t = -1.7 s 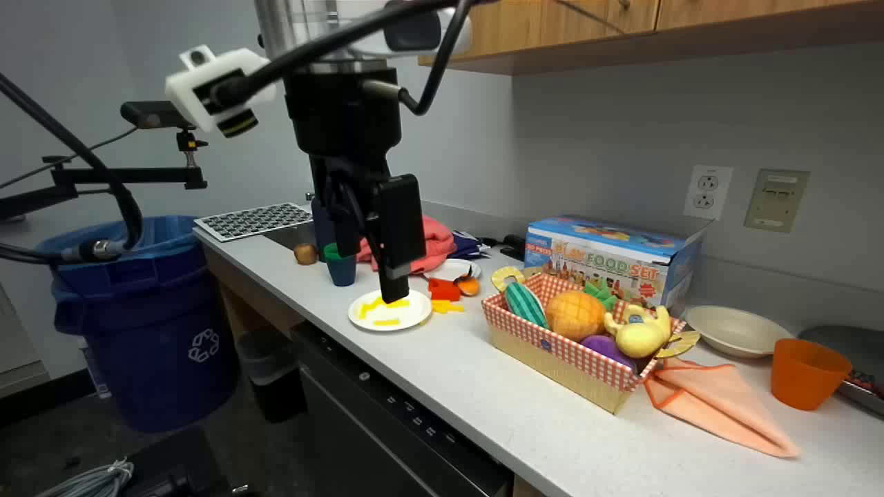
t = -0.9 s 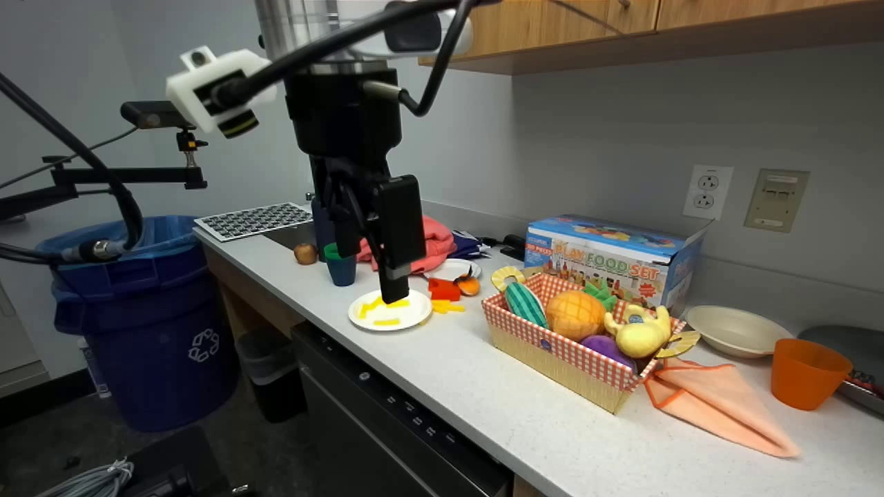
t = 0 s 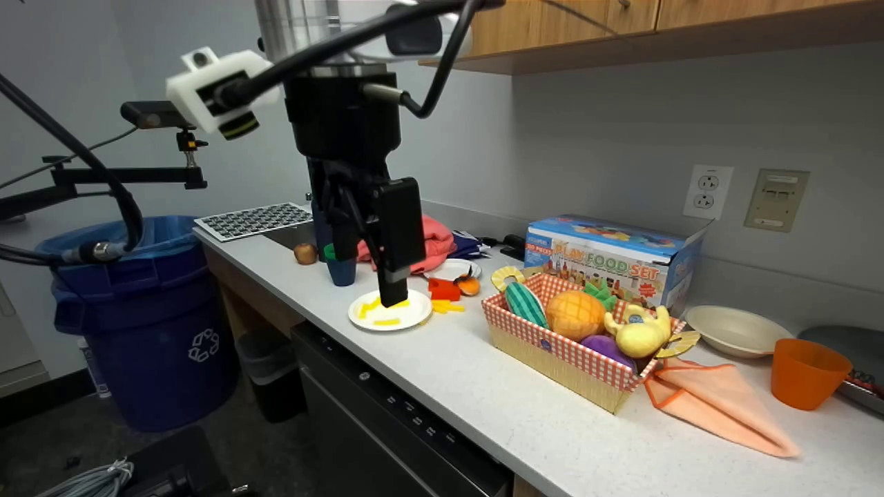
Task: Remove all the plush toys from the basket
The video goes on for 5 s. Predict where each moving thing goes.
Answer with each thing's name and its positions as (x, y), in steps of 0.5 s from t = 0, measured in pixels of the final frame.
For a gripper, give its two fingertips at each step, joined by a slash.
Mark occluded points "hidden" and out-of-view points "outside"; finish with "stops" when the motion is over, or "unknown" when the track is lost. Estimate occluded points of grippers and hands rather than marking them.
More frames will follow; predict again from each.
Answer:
gripper: (393, 301)/(349, 262) (368, 326)/(318, 285) (368, 327)/(317, 287) (419, 178)/(362, 172) (465, 90)/(412, 99) (498, 122)/(449, 128) (501, 122)/(451, 128) (529, 220)/(480, 214) (539, 257)/(494, 246) (550, 255)/(507, 245) (554, 254)/(511, 244)

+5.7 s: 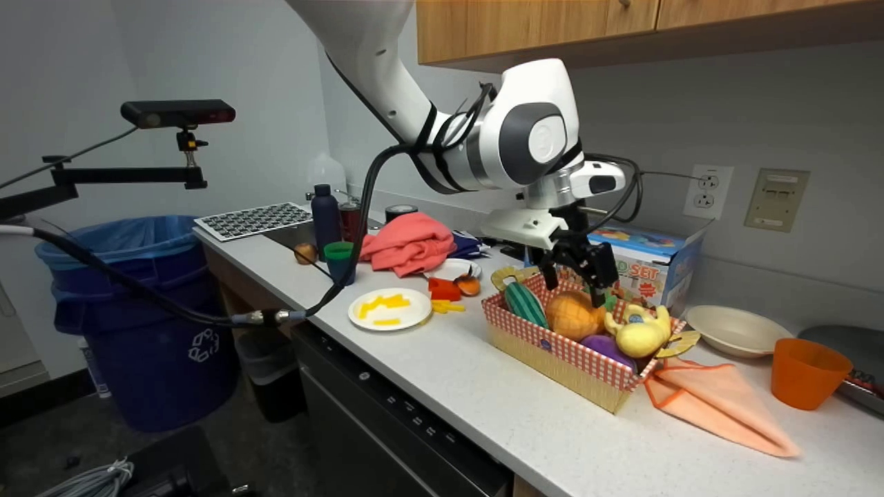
plush pineapple: (579, 312) (575, 290) (571, 269) (552, 248) (483, 236) (470, 260) (472, 301) (474, 315) stops
plush watermelon slice: (526, 306) (527, 307) (527, 308) (528, 309) (528, 309) (528, 309) (528, 309) (528, 309) (528, 309) (547, 316) (543, 294)
gripper: (597, 304)/(554, 289) (607, 325)/(574, 311) (594, 306)/(584, 302) (555, 236)/(548, 235) (481, 228)/(475, 228) (468, 253)/(462, 253) (487, 260)/(460, 256) (511, 249)/(470, 245) (554, 274)/(508, 268) (567, 332)/(517, 321) (555, 338)/(528, 332)

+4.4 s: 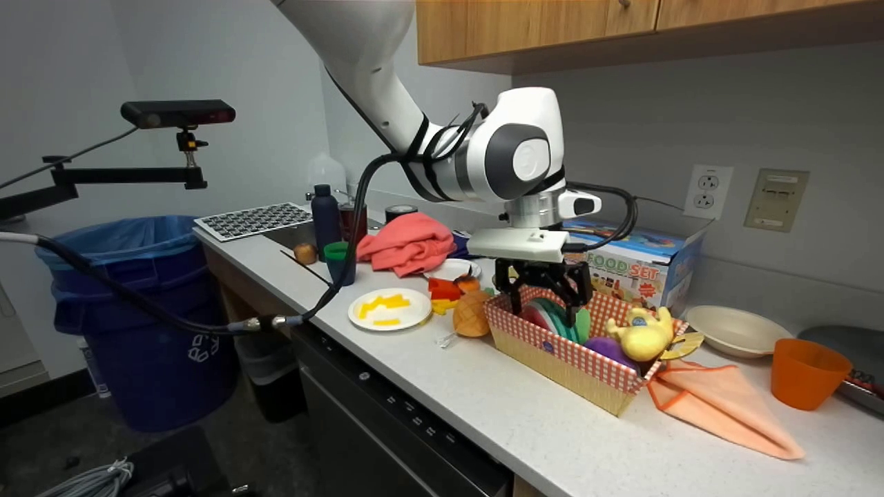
plush watermelon slice: (548, 320) (544, 299) (539, 277) (517, 254) (472, 249) (453, 277) (450, 295) stops
gripper: (569, 324)/(520, 315) (557, 339)/(524, 331) (549, 311)/(545, 310) (517, 246)/(515, 246) (464, 240)/(461, 240) (460, 263)/(446, 261) (499, 247)/(460, 244) (581, 258)/(529, 251) (645, 311)/(587, 300) (659, 345)/(617, 334) (645, 343)/(634, 341)

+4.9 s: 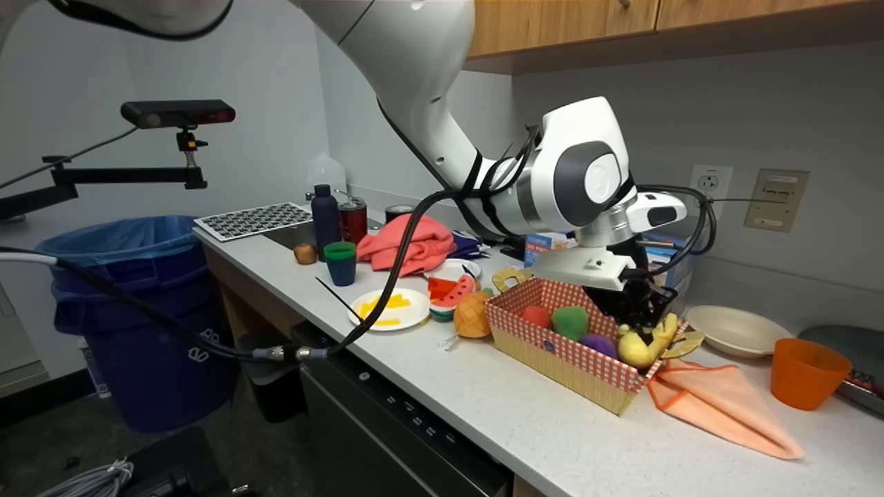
plush banana: (645, 344) (629, 314) (555, 277) (492, 254) (468, 265) (450, 291) (430, 306) stops
purple plush fruit: (599, 353) (602, 351) (602, 351) (602, 351) (602, 351) (602, 351) (602, 351) (602, 349) (601, 347) (600, 344) (563, 319)
gripper: (647, 345)/(632, 341) (628, 317)/(623, 316) (561, 262)/(556, 261) (482, 250)/(478, 250) (477, 255)/(456, 255) (515, 245)/(471, 242) (582, 274)/(533, 267) (614, 328)/(562, 317) (631, 354)/(579, 340) (618, 358)/(591, 351) (594, 290)/(584, 288)

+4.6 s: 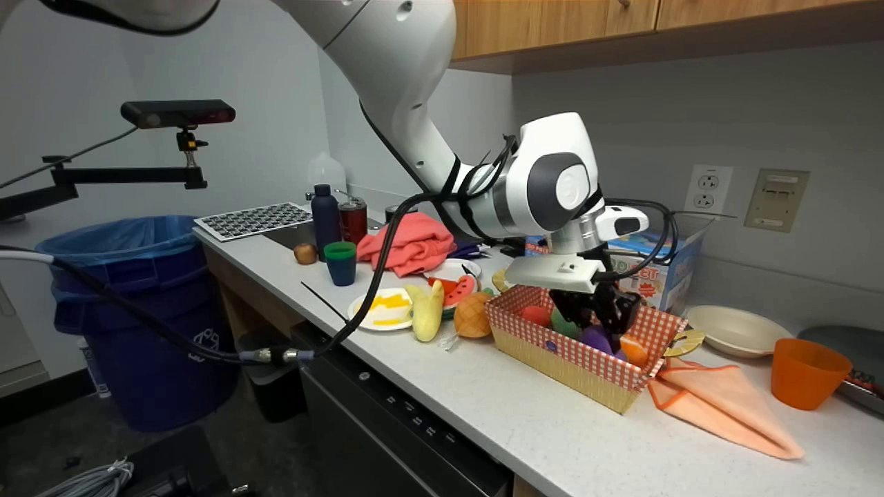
purple plush fruit: (599, 344) (554, 313) (509, 283) (467, 256) (474, 285) (488, 286) stops
green plush fruit: (568, 323) (568, 324) (569, 324) (569, 324) (569, 324) (569, 324) (569, 324) (569, 324) (570, 325) (571, 327) (576, 304)
gripper: (614, 350)/(592, 345) (586, 273)/(576, 272) (523, 229)/(514, 229) (472, 252)/(464, 252) (485, 281)/(464, 279) (508, 247)/(466, 245) (548, 255)/(504, 250) (581, 291)/(536, 281) (590, 321)/(546, 309) (588, 340)/(557, 330) (582, 320)/(570, 317)

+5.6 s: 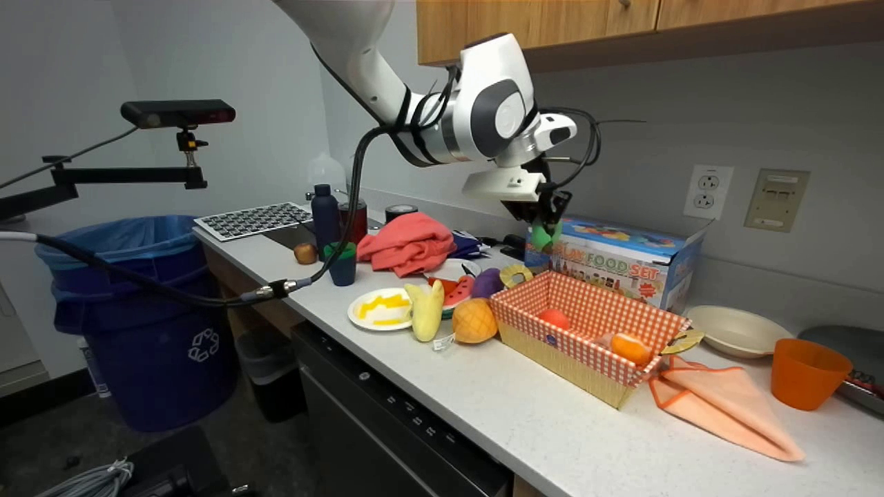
green plush fruit: (543, 233) (486, 226) (481, 244) (509, 268) stops
red plush fruit: (554, 323) (554, 323) (554, 323) (554, 323) (554, 323) (554, 322) (553, 321) (553, 306) (553, 287) (554, 268) (497, 228)
gripper: (551, 237)/(543, 236) (493, 227)/(485, 227) (495, 244)/(470, 241) (519, 222)/(481, 217) (565, 248)/(523, 240) (581, 309)/(538, 296) (575, 334)/(532, 320) (579, 333)/(538, 321) (573, 330)/(555, 324) (567, 276)/(559, 275) (508, 230)/(502, 229)

